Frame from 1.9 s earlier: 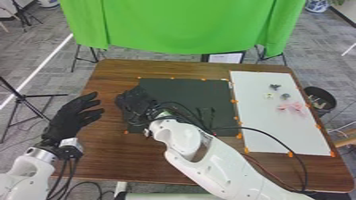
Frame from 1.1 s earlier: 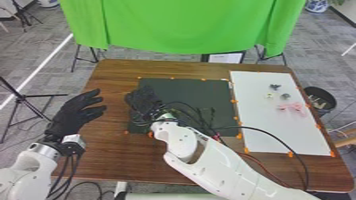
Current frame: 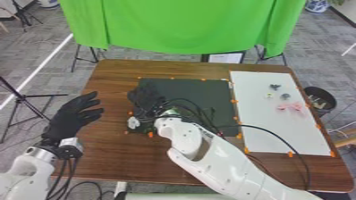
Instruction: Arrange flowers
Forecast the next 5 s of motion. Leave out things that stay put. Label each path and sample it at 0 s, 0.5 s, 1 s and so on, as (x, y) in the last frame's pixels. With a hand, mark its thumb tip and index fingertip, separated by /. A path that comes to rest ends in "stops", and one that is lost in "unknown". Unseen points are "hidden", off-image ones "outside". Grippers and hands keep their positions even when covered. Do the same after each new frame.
small pink flower: (282, 107) (282, 107) (282, 107) hidden hidden hidden (282, 108) hidden (175, 84) (165, 96) (157, 101)
left hand: (101, 116)/(103, 110) (98, 124)/(102, 118) (98, 128)/(101, 121) (98, 129)/(101, 123) (97, 130)/(100, 124) (97, 130)/(100, 124) (96, 130)/(100, 123) (96, 127)/(100, 121) (99, 127)/(102, 121) (100, 126)/(103, 119) (102, 123)/(105, 117)
right hand: (136, 111)/(130, 99) (168, 95)/(165, 79) (225, 87)/(223, 68) (255, 94)/(254, 75) (264, 101)/(264, 86) (274, 108)/(274, 97) (269, 108)/(269, 100) (243, 97)/(241, 91) (176, 88)/(171, 82) (166, 98)/(161, 92) (159, 104)/(154, 98)

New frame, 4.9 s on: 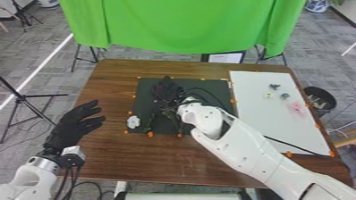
left hand: (102, 124)/(105, 118) (102, 122)/(106, 116) (102, 121)/(106, 116) (102, 121)/(106, 116) (102, 121)/(105, 116) (102, 122)/(105, 116) (101, 124)/(104, 118) (99, 128)/(102, 121) (98, 130)/(101, 124) stops
right hand: (159, 103)/(154, 98) (156, 104)/(151, 99) (155, 104)/(150, 98) (155, 104)/(150, 97) (155, 104)/(149, 96) (155, 103)/(149, 95) (153, 99)/(149, 87) (194, 90)/(193, 73) (247, 87)/(249, 67) (282, 96)/(288, 78) (291, 107)/(297, 95)

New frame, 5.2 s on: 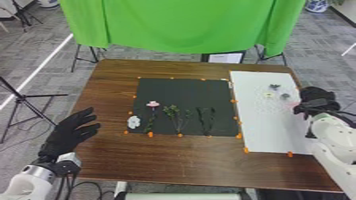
large pink flower: (296, 108) (303, 112) (289, 100) (234, 75) (190, 82) (175, 94) (173, 100) (172, 105) (171, 108) stops
right hand: (294, 112)/(301, 102) (299, 112)/(299, 106) (285, 100)/(286, 93) (234, 79)/(230, 71) (191, 86)/(186, 77) (176, 98)/(170, 89) (175, 99)/(169, 90) (175, 100)/(168, 90) (186, 93)/(181, 79) (200, 84)/(197, 65) (228, 86)/(228, 67)

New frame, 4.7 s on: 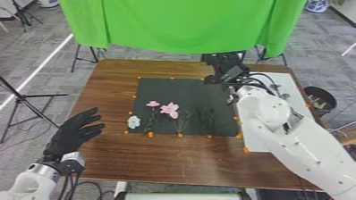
pale yellow flower: hidden hidden hidden hidden hidden (205, 84) hidden hidden hidden hidden (183, 111)
right hand: (205, 81)/(204, 59) (243, 90)/(244, 72) (266, 101)/(267, 86) (265, 101)/(264, 90) (254, 94)/(252, 85) (207, 89)/(202, 81) (194, 99)/(189, 91) (183, 107)/(178, 100) (184, 109)/(179, 100) (186, 107)/(180, 97) (199, 98)/(196, 83)

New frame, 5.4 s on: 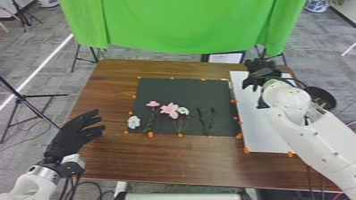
right hand: (244, 86)/(247, 64) (273, 93)/(279, 75) (276, 97)/(281, 83) (280, 100)/(284, 92) (278, 98)/(279, 92) (232, 87)/(231, 78) (217, 95)/(216, 88) (206, 102)/(204, 94) (219, 96)/(218, 82) (248, 84)/(249, 64) (269, 86)/(274, 70)

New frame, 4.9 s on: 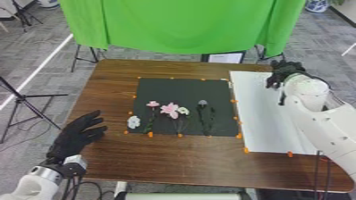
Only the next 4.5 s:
dark blue pointed flower: (275, 87) hidden (274, 87) (273, 88) (273, 88) (262, 89) (248, 90) (226, 106) (219, 115) (217, 119)
right hand: (268, 85)/(274, 67) (273, 91)/(276, 82) (272, 90)/(275, 83) (272, 90)/(275, 84) (273, 91)/(275, 85) (263, 93)/(263, 86) (251, 94)/(249, 87) (231, 109)/(228, 102) (225, 117)/(223, 108) (224, 119)/(223, 109)

